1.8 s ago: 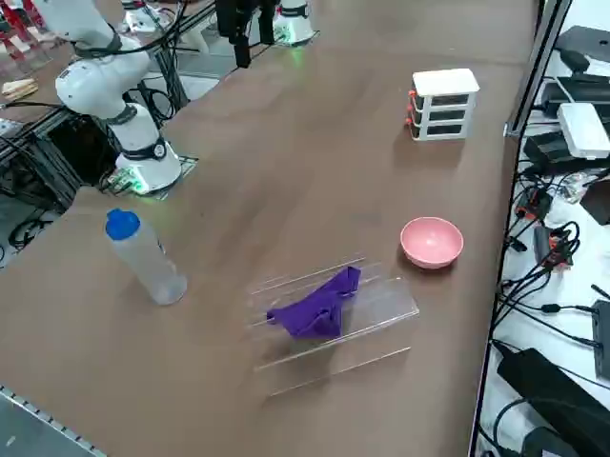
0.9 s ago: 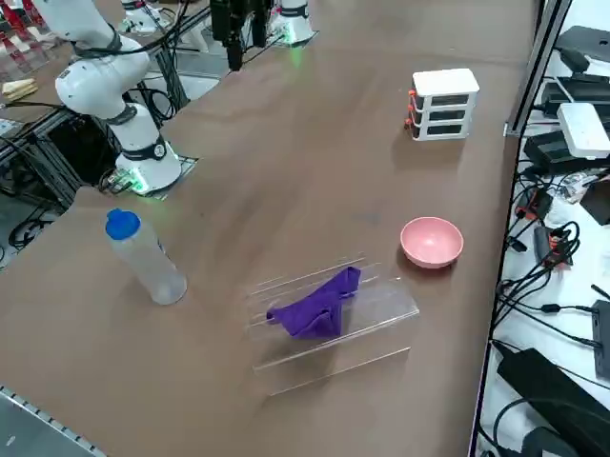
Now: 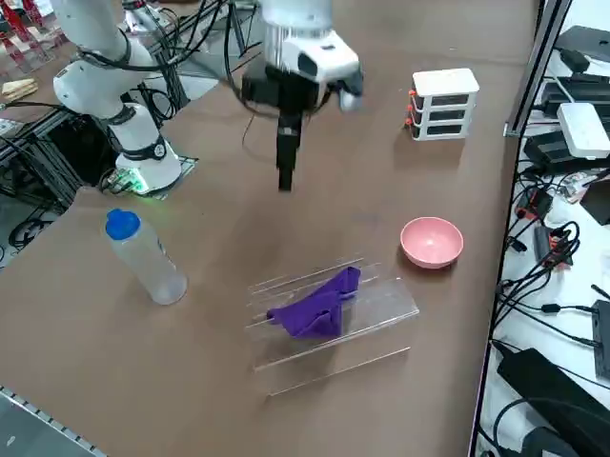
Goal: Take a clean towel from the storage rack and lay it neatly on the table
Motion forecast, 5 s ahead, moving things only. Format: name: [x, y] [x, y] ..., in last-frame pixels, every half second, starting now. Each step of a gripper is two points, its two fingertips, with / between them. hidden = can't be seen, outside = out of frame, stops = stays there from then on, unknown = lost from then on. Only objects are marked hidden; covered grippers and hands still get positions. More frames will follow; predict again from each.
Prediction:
purple towel: [317, 307] [317, 307] [317, 307] [318, 306] [321, 304] [323, 303] [328, 285] [333, 240] [333, 162] [331, 129] [330, 107]
gripper: [284, 186]/[289, 157] [305, 272]/[309, 233] [312, 324]/[317, 280] [314, 337]/[319, 294] [314, 340]/[318, 310] [323, 322]/[324, 320] [340, 286]/[340, 285] [337, 199]/[337, 197] [343, 124]/[344, 123] [347, 83]/[347, 82] [333, 75]/[334, 75]

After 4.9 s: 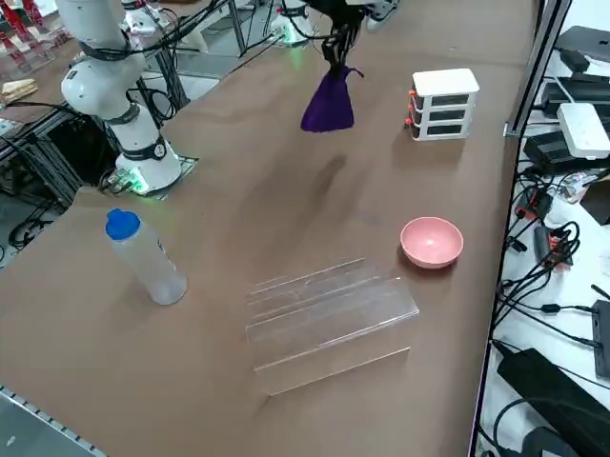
purple towel: [330, 105] [329, 113] [330, 127] [333, 148] [334, 167] [334, 180] [334, 193] [333, 196] stops
gripper: [336, 76]/[337, 75] [331, 84]/[332, 84] [337, 86]/[338, 86] [335, 107]/[336, 107] [331, 156]/[332, 156] [327, 197]/[328, 197] [332, 219]/[346, 206] [326, 221]/[350, 198] [317, 218]/[340, 197] [324, 229]/[337, 217] [328, 229]/[339, 218]

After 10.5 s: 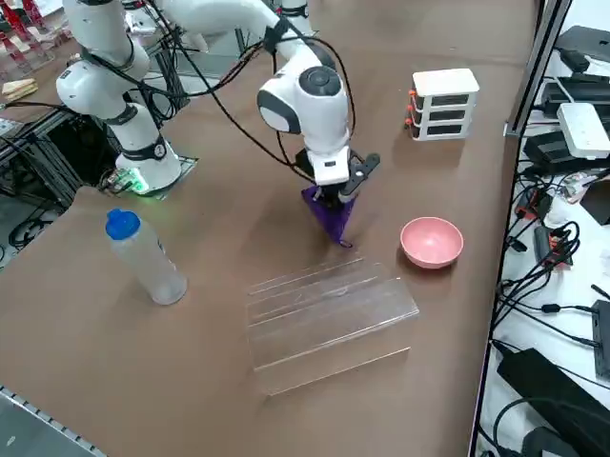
gripper: [334, 209]/[335, 208] [314, 169]/[315, 169] [302, 154]/[302, 154] [299, 148]/[299, 147] [298, 151]/[306, 139] [317, 148]/[330, 127] [337, 166]/[348, 153] [349, 167]/[359, 157] [349, 172]/[359, 161] [348, 173]/[358, 163] [349, 177]/[359, 167]

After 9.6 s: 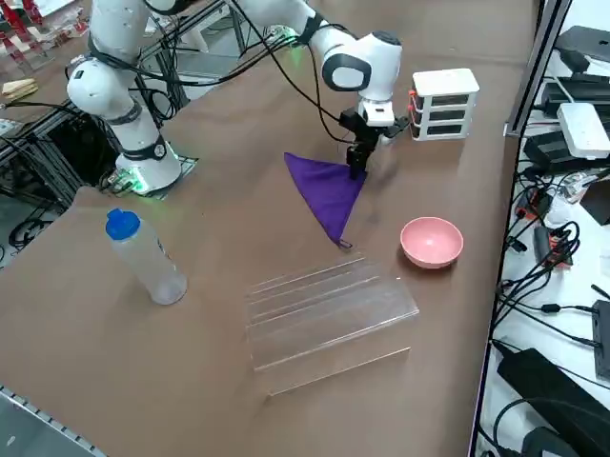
purple towel: [329, 190] [329, 190] [329, 190] [329, 190] [329, 191] [329, 191] [328, 192] [327, 192] [319, 195] [311, 197] [307, 199]
gripper: [353, 177]/[360, 172] [354, 177]/[360, 172] [357, 175]/[362, 170] [356, 174]/[361, 170] [359, 172]/[359, 171] [348, 165]/[349, 165] [313, 173]/[313, 173] [289, 177]/[289, 177] [262, 178]/[263, 178] [256, 181]/[256, 180] [254, 185]/[263, 180]

